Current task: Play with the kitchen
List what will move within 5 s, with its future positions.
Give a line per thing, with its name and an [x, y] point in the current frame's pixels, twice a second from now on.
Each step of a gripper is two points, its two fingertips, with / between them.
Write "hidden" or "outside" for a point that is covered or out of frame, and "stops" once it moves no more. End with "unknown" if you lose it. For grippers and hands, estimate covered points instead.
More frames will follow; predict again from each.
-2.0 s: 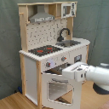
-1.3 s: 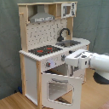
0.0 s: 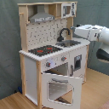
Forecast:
gripper: [71, 28]/[76, 26] [74, 23]/[79, 22] [75, 21]/[80, 21] [75, 17]/[80, 17] [74, 16]/[79, 16] [72, 15]/[77, 15] [72, 13]/[77, 12] [70, 14]/[75, 14] [68, 16]/[73, 15] [66, 15]/[71, 14] [63, 15]/[69, 14]

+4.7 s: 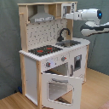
white toy microwave door: [68, 10] [68, 10] [68, 10] [69, 10] [70, 11] [70, 11] stops
gripper: [65, 15]/[70, 14] [63, 15]/[68, 14] [64, 14]/[65, 14] [64, 14]/[64, 14] [66, 14]/[66, 14] [67, 14]/[67, 14] [69, 14]/[69, 14] [67, 12]/[72, 12] [70, 7]/[75, 7] [72, 3]/[77, 3] [72, 0]/[77, 1]

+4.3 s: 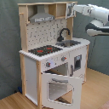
gripper: [72, 5]/[76, 5] [73, 1]/[77, 2] outside/[76, 1] [68, 0]/[72, 2] [65, 0]/[70, 3] [64, 0]/[68, 4] outside/[67, 4] outside/[66, 5] [61, 0]/[65, 6] [61, 2]/[65, 9] [61, 3]/[64, 11]

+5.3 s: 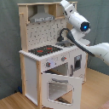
gripper: [61, 3]/[64, 12] [60, 5]/[62, 14] [59, 5]/[62, 15] [60, 6]/[62, 15] [60, 6]/[62, 16] [61, 6]/[62, 17] [62, 7]/[64, 17] [67, 5]/[68, 15] [70, 5]/[71, 15] [69, 4]/[69, 15] [64, 4]/[65, 15]

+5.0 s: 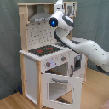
white toy microwave door: [71, 11] [71, 11] [71, 11] [71, 11] [71, 11] [72, 11] [72, 11] [73, 11] [75, 11] [77, 11] [78, 11]
gripper: [64, 4]/[65, 15] [63, 7]/[63, 12] [62, 9]/[62, 9] [61, 10]/[61, 10] [63, 9]/[63, 9] [65, 9]/[65, 9] [67, 10]/[67, 10] [69, 11]/[69, 11] [70, 11]/[70, 11] [73, 9]/[73, 9] [75, 10]/[75, 10]

